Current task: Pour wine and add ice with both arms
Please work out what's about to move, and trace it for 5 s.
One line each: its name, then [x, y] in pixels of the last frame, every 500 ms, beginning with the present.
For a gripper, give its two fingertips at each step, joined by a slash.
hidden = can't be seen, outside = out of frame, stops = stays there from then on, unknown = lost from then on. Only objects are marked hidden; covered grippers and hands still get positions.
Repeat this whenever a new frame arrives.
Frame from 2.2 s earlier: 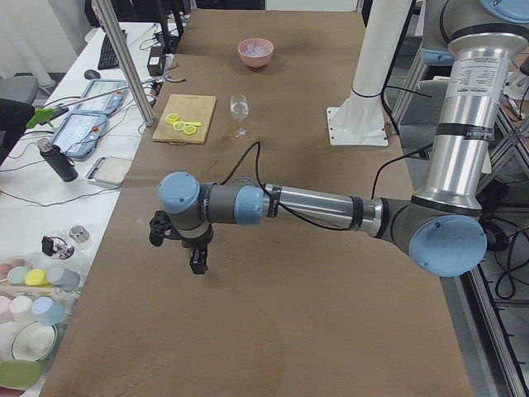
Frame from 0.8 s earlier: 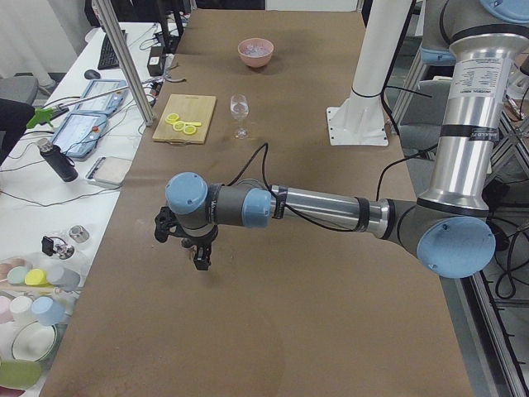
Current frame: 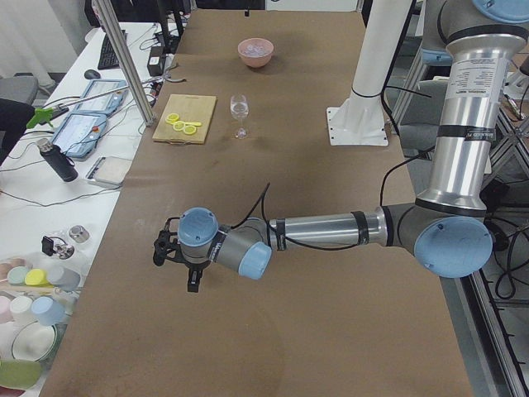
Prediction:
robot's left gripper: [194, 288]/[199, 260] [197, 282]/[201, 255] [206, 273]/[209, 248] [208, 268]/[211, 244] [207, 264]/[210, 241] [203, 262]/[206, 239] [199, 260]/[203, 239] [198, 260]/[202, 242] [194, 263]/[197, 246] [191, 260]/[194, 245] [188, 261]/[190, 246]
robot's right gripper: [245, 21]/[250, 14] [244, 30]/[249, 22] [244, 36]/[249, 28] [242, 45]/[246, 38] [242, 48]/[246, 41] [246, 47]/[251, 41] [249, 49]/[254, 43] [249, 51]/[256, 44] stops

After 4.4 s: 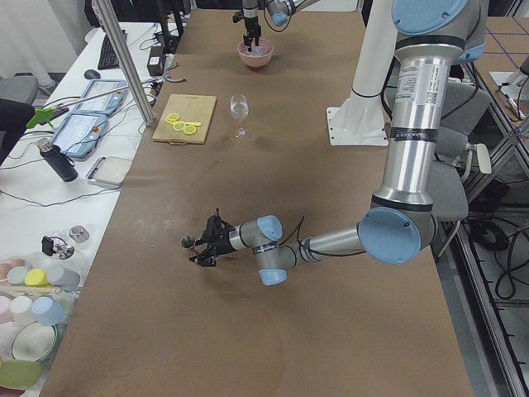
steel jigger: [191, 249] [191, 249] [191, 249] [191, 249] [190, 249] [187, 246] [182, 237] [179, 205] [175, 171] [185, 142] [201, 116]
robot's left gripper: [191, 260]/[194, 245] [188, 261]/[191, 246] [186, 258]/[188, 245] [185, 257]/[187, 247] [185, 257]/[186, 249] [184, 255]/[185, 250] [176, 241]/[178, 236] [165, 211]/[167, 206] [167, 173]/[169, 169] [170, 137]/[172, 135] [196, 110]/[198, 109]

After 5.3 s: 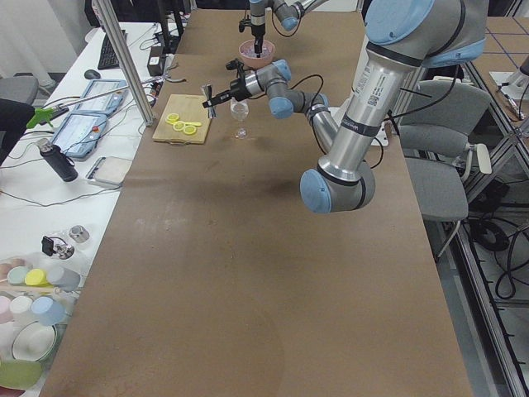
steel jigger: [209, 102] [226, 102] [233, 101] [238, 99] [241, 100] [241, 103] [240, 105] [240, 102] [239, 99] [237, 97] [231, 99]
robot's left gripper: [208, 105]/[210, 105] [221, 106]/[222, 106] [223, 102]/[225, 103] [231, 101]/[232, 102] [234, 105]/[235, 107] [234, 110]/[235, 112] [234, 109]/[235, 111] [234, 109]/[235, 111] [233, 105]/[234, 108] [232, 98]/[233, 101] [230, 97]/[231, 98]

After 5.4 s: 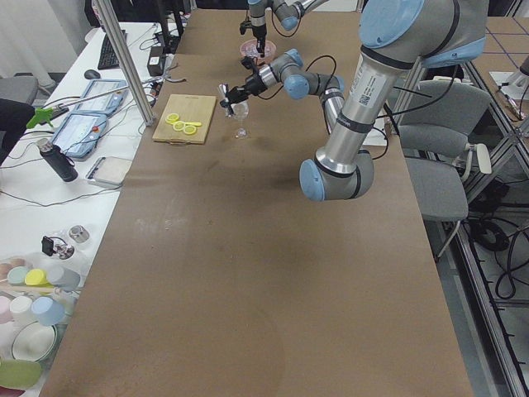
steel jigger: [226, 100] [199, 117] [180, 133] [179, 172] [178, 211] [181, 231] [187, 238] [191, 242] [194, 246] [196, 248] [199, 251]
clear ice cube: [252, 53] [252, 53] [252, 53] [252, 54] [252, 54] [252, 55] [252, 55] [252, 54] [251, 53] [244, 50] [236, 46]
robot's left gripper: [218, 107]/[220, 108] [190, 123]/[192, 123] [167, 154]/[170, 152] [163, 196]/[166, 193] [170, 228]/[172, 224] [177, 242]/[180, 238] [182, 246]/[184, 241] [186, 248]/[188, 243] [192, 254]/[194, 249] [194, 256]/[196, 251] [195, 258]/[197, 253]
robot's right gripper: [261, 58]/[262, 57] [259, 54]/[259, 54] [254, 54]/[257, 49] [252, 56]/[254, 51] [252, 57]/[254, 51] [251, 57]/[253, 52] [251, 57]/[253, 53] [251, 57]/[252, 54] [251, 51]/[252, 48] [250, 43]/[251, 40] [238, 45]/[239, 42]

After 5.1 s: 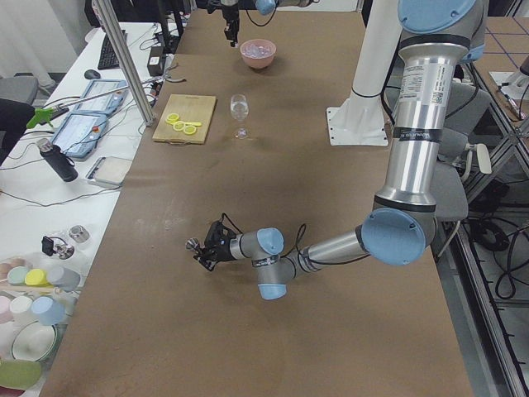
steel jigger: [199, 251] [195, 253] [191, 254] stops
clear ice cube: [234, 45] [229, 58] [224, 70] [221, 81] [226, 87] [231, 93] [234, 100] [237, 107] stops
robot's left gripper: [195, 258]/[197, 253] [196, 258]/[198, 253] [196, 259]/[198, 254] [197, 263]/[201, 253] [201, 257]/[205, 247] [205, 256]/[211, 244] [195, 264]/[201, 248] [187, 262]/[193, 244] [185, 249]/[192, 229] [185, 234]/[193, 211] [184, 234]/[194, 206]
robot's right gripper: [234, 47]/[236, 44] [222, 56]/[224, 53] [214, 70]/[217, 67] [216, 83]/[219, 80] [225, 96]/[229, 92] [229, 98]/[232, 95] [232, 97]/[234, 94] [231, 98]/[236, 92] [227, 95]/[234, 85] [211, 69]/[217, 59] [213, 33]/[216, 25]

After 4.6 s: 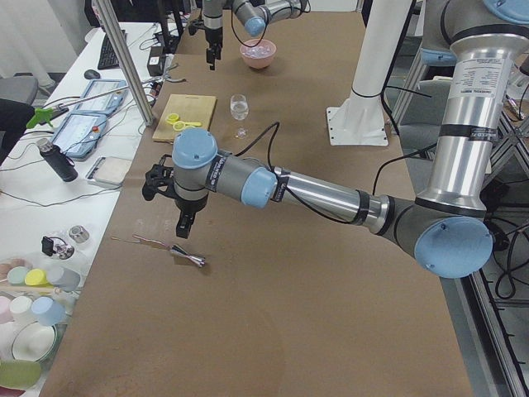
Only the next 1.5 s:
robot's right gripper: [210, 64]/[215, 54] [214, 30]/[218, 21] [229, 17]/[232, 10] [241, 13]/[243, 5]

